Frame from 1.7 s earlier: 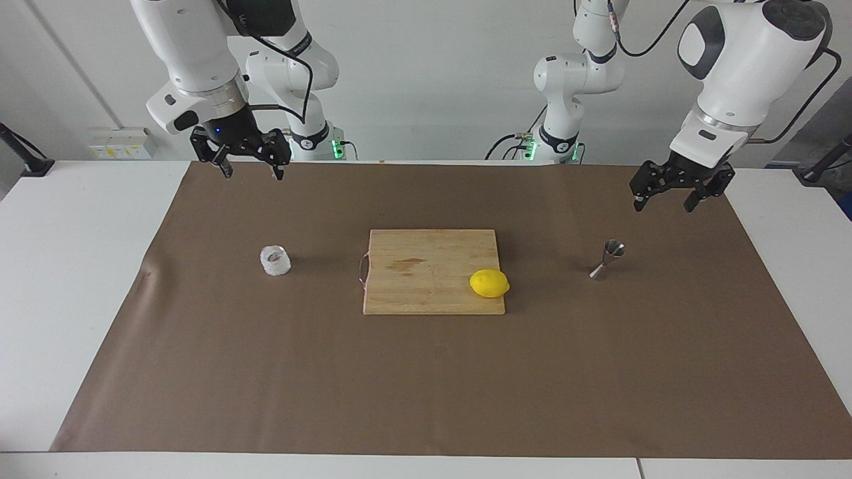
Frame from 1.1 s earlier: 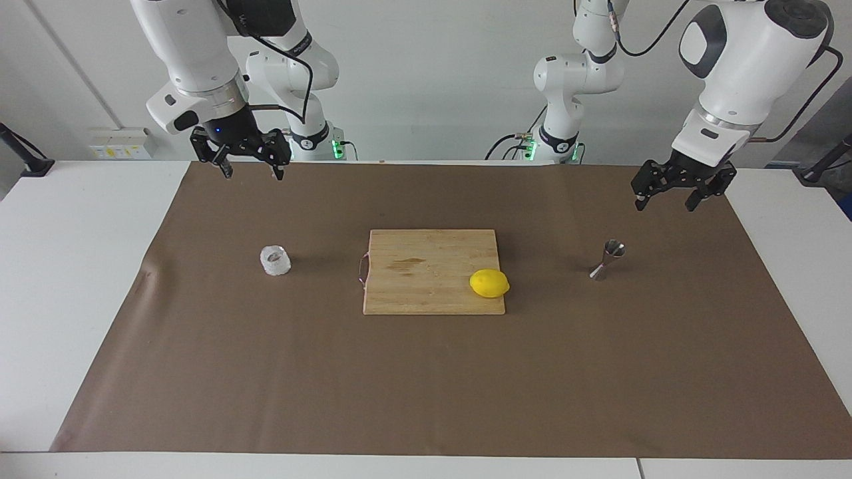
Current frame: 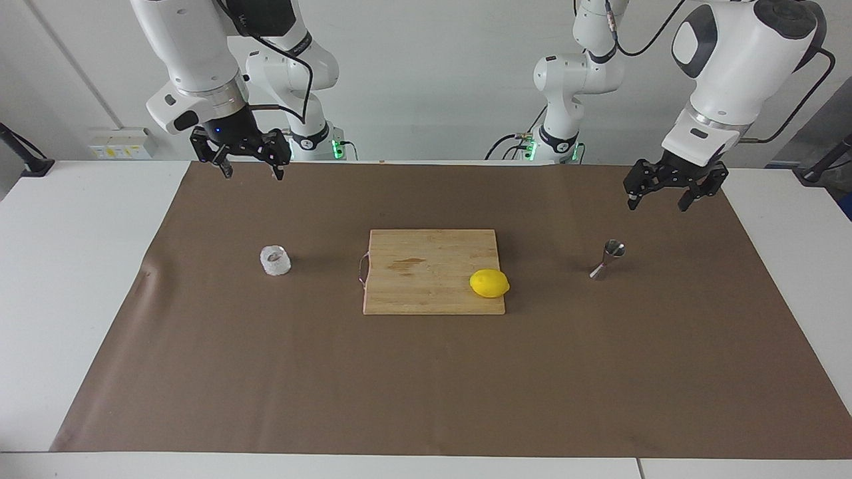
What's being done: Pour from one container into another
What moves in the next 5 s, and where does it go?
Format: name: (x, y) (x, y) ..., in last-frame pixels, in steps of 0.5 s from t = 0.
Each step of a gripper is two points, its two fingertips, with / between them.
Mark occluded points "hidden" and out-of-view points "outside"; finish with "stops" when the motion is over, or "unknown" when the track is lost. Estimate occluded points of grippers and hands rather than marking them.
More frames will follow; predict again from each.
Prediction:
robot's left gripper: (635, 206)/(682, 207) (641, 204)/(688, 205) (640, 200)/(687, 201) (629, 204)/(667, 206) (626, 204)/(648, 198) (627, 215)/(634, 196) (634, 231)/(634, 206) (636, 236)/(633, 209) (628, 257)/(622, 227) (622, 264)/(617, 234) (616, 268)/(611, 238)

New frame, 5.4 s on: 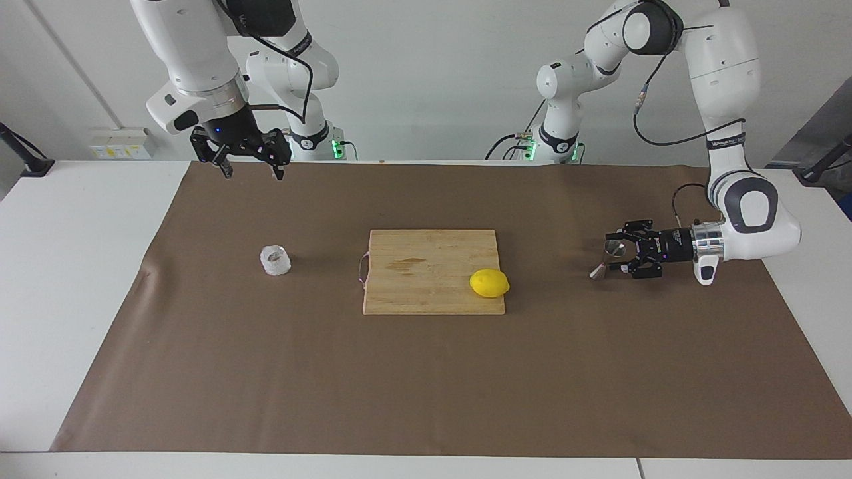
metal jigger: (607, 259) (607, 259) (607, 259) (607, 259) (608, 256) (612, 257) (610, 256) (594, 252) (554, 240) (488, 244) (441, 252)
robot's left gripper: (612, 267)/(608, 240) (607, 261)/(605, 239) (609, 260)/(607, 239) (607, 259)/(606, 240) (605, 256)/(603, 244) (604, 255)/(603, 246) (600, 252)/(600, 248) (588, 249)/(588, 244) (541, 234)/(541, 229) (471, 245)/(471, 239) (424, 254)/(423, 249)

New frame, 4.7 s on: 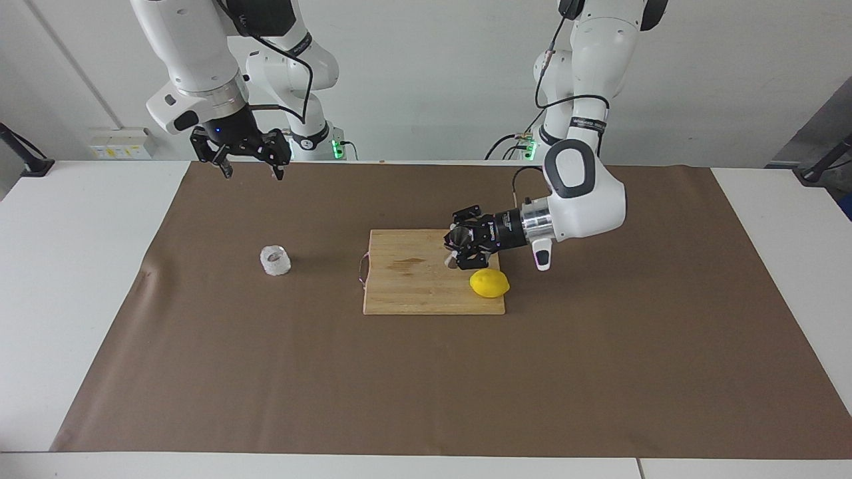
metal jigger: (455, 249) (428, 254) (422, 257) stops
robot's left gripper: (442, 248)/(441, 243) (413, 258)/(412, 252) (409, 260)/(408, 255) (412, 268)/(409, 250) (419, 266)/(416, 235) (469, 239)/(476, 212) (530, 237)/(549, 221) (569, 227)/(601, 224) (612, 214)/(653, 213) (633, 211)/(675, 210) (647, 210)/(689, 207)
robot's right gripper: (232, 174)/(279, 176) (232, 174)/(279, 176) (232, 174)/(279, 176) (232, 174)/(279, 176) (232, 174)/(279, 176) (231, 174)/(278, 176) (231, 168)/(278, 170) (234, 182)/(280, 174) (233, 214)/(270, 190) (237, 250)/(258, 219) (245, 266)/(257, 235)

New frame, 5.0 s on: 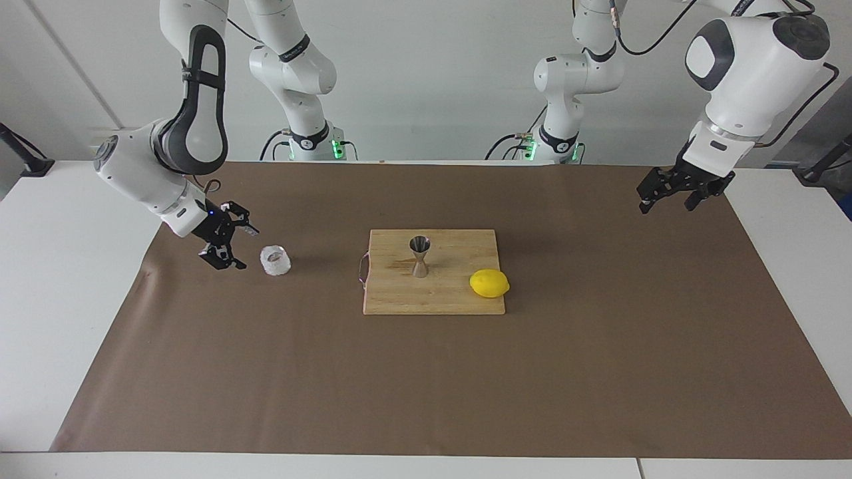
small clear glass cup: (276, 261) (276, 261) (276, 261) (276, 261) (276, 261) (276, 260) (281, 256) (312, 249) (348, 244) (385, 239) (398, 237)
robot's left gripper: (647, 210)/(689, 207) (651, 193)/(693, 191) (649, 173)/(692, 171) (648, 173)/(692, 171) (650, 173)/(693, 171) (646, 175)/(690, 173) (641, 176)/(685, 174) (641, 176)/(685, 175) (646, 182)/(690, 179) (649, 187)/(692, 185) (649, 190)/(693, 190)
robot's right gripper: (245, 267)/(257, 236) (261, 274)/(269, 245) (269, 279)/(276, 250) (272, 279)/(279, 250) (277, 278)/(283, 251) (281, 274)/(284, 258) (286, 272)/(290, 256) (314, 265)/(318, 248) (351, 262)/(356, 244) (382, 258)/(386, 241) (391, 256)/(392, 240)

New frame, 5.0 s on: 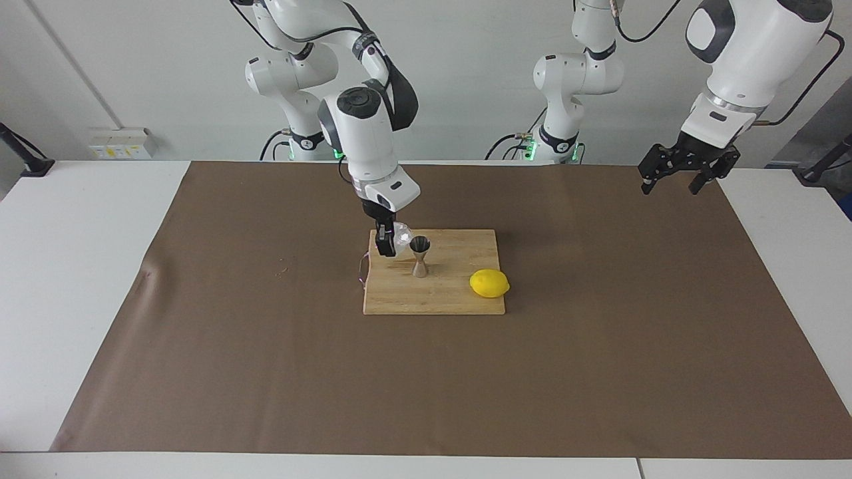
small clear glass cup: (398, 237) (403, 238) (401, 242) (402, 243) (404, 242) (403, 241) (402, 240) (401, 239) (393, 238) (383, 238) (348, 249)
robot's right gripper: (391, 256)/(392, 240) (400, 253)/(398, 238) (396, 256)/(393, 243) (402, 258)/(396, 246) (404, 258)/(396, 247) (406, 257)/(397, 246) (404, 256)/(394, 245) (405, 253)/(398, 241) (395, 254)/(392, 241) (381, 256)/(380, 240) (348, 267)/(349, 250)

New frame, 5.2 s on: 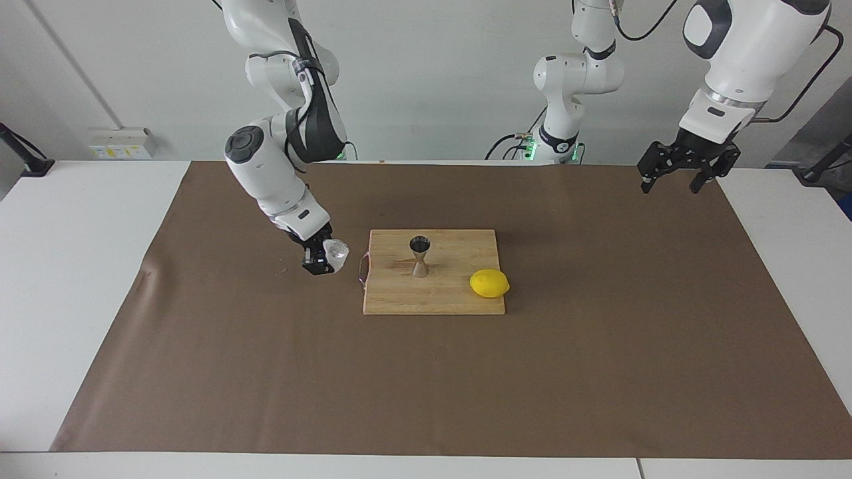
small clear glass cup: (333, 254) (303, 259) (287, 262) (280, 263) stops
robot's right gripper: (331, 272)/(333, 255) (305, 275)/(308, 259) (290, 278)/(293, 262) (281, 279)/(285, 260) (267, 281)/(277, 252) (255, 267)/(274, 237) (225, 262)/(261, 235) (215, 229)/(263, 218) (233, 181)/(279, 185) stops

